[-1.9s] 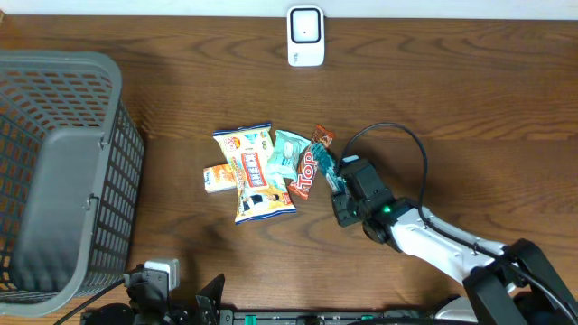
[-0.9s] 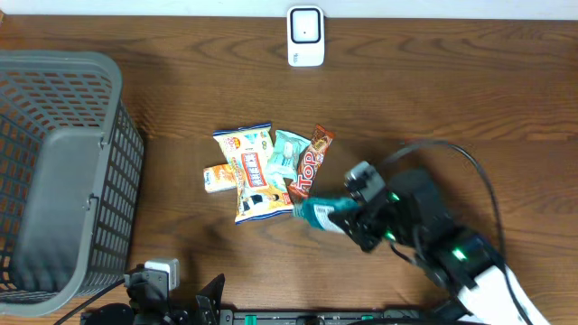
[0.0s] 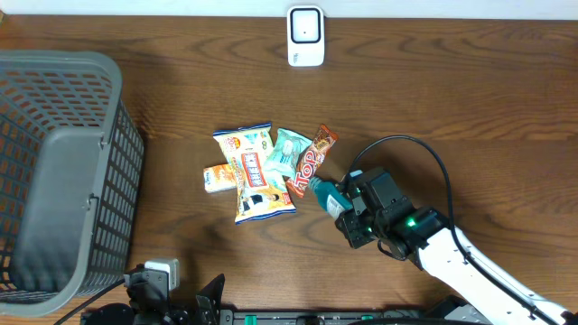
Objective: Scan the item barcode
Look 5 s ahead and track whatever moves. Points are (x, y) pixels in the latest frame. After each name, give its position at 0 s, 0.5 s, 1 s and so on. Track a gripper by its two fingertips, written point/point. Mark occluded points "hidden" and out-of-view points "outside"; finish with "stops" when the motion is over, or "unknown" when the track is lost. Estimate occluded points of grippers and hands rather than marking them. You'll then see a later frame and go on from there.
blue mouthwash bottle: (332, 200) (334, 169) (331, 169) (329, 169) (326, 169) (322, 220) (320, 231) (307, 131) (301, 52) (315, 13) (364, 9)
robot's right gripper: (340, 223)/(351, 218) (337, 201)/(349, 198) (335, 189)/(346, 187) (338, 199)/(347, 196) (329, 204)/(338, 197) (328, 275)/(331, 262) (329, 252)/(333, 239) (309, 135)/(318, 125) (314, 59)/(323, 51) (321, 35)/(328, 27) (383, 24)/(391, 18)

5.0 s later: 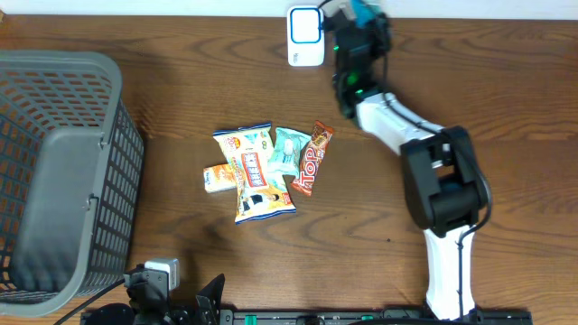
blue mouthwash bottle: (364, 9) (522, 65) hidden hidden hidden (576, 162) stops
robot's right gripper: (383, 24)/(391, 18) (524, 91)/(536, 87) (570, 133)/outside outside (541, 92)/outside (392, 77)/(423, 95) (302, 133)/(341, 133) (277, 156)/(317, 145) (276, 172)/(315, 159) (274, 154)/(314, 144) (278, 150)/(300, 143)

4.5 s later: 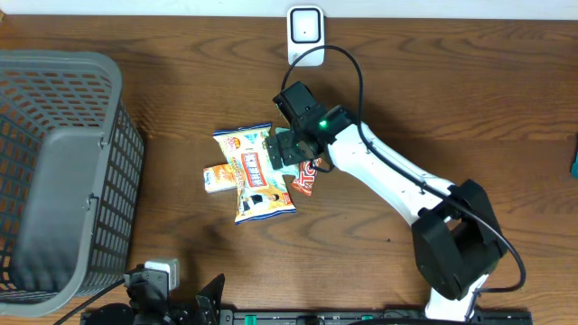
mint green wipes packet: (287, 151) (291, 155) (298, 166) (333, 180) (341, 193) (342, 193) (343, 186) (346, 181) (343, 189) (330, 188) (329, 186)
red Top chocolate bar: (312, 158) (322, 157) (328, 156) stops
robot's right gripper: (274, 154)/(314, 144) (278, 150)/(300, 143) (298, 162)/(298, 162) (326, 164)/(326, 165) (340, 195)/(342, 196) (341, 191)/(342, 192) (342, 182)/(343, 183) (343, 176)/(344, 177) (349, 195)/(351, 196) (318, 183)/(319, 185) (317, 172)/(318, 174)

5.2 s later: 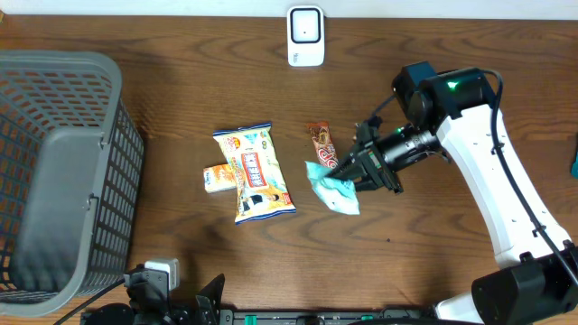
mint green wipes packet: (332, 188) (361, 161) (364, 155) (357, 156) (349, 158) (344, 159) (340, 170) (326, 186) (302, 179) (304, 155) (308, 162)
robot's right gripper: (326, 184)/(327, 185) (358, 157)/(360, 157) (361, 151)/(363, 151) (355, 150)/(356, 150) (344, 153)/(346, 153) (340, 154)/(342, 154) (344, 158)/(345, 158) (310, 196)/(312, 197) (297, 181)/(297, 183) (299, 147)/(300, 149) (302, 156)/(302, 157)

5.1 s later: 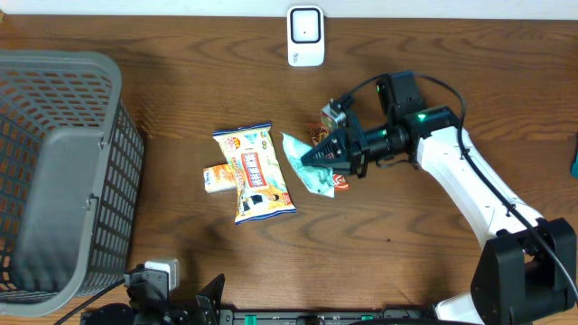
mint green wipes packet: (309, 165) (319, 181) (334, 187) (339, 171) (332, 134) (323, 92) (308, 46) (322, 58) (397, 89) (473, 121) (534, 146)
robot's right gripper: (304, 163)/(304, 164) (313, 179)/(313, 180) (335, 188)/(336, 188) (331, 184)/(333, 184) (324, 136)/(326, 136) (324, 83)/(325, 83) (308, 41)/(309, 41) (313, 52)/(315, 52) (409, 56)/(411, 56) (519, 104)/(521, 104) (531, 129)/(569, 150)

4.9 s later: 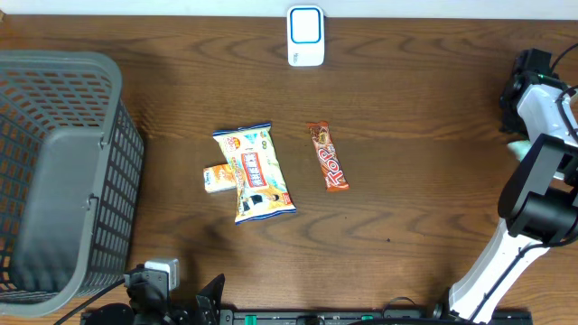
mint green wipes packet: (533, 146) (539, 147) (546, 148) stops
red Top chocolate bar: (328, 156) (328, 156) (328, 156) (328, 156) (328, 156) (330, 158) (317, 186) (309, 183) (306, 181) (305, 179) (303, 176)
robot's right gripper: (535, 128)/(564, 144) (534, 108)/(571, 138) (396, 89)/(439, 108) (314, 136)/(344, 133) (315, 154)/(328, 151) (326, 159)/(328, 158) (311, 187)/(311, 187) (304, 183)/(304, 183) (299, 173)/(299, 173) (300, 174)/(300, 174) (306, 159)/(306, 159)

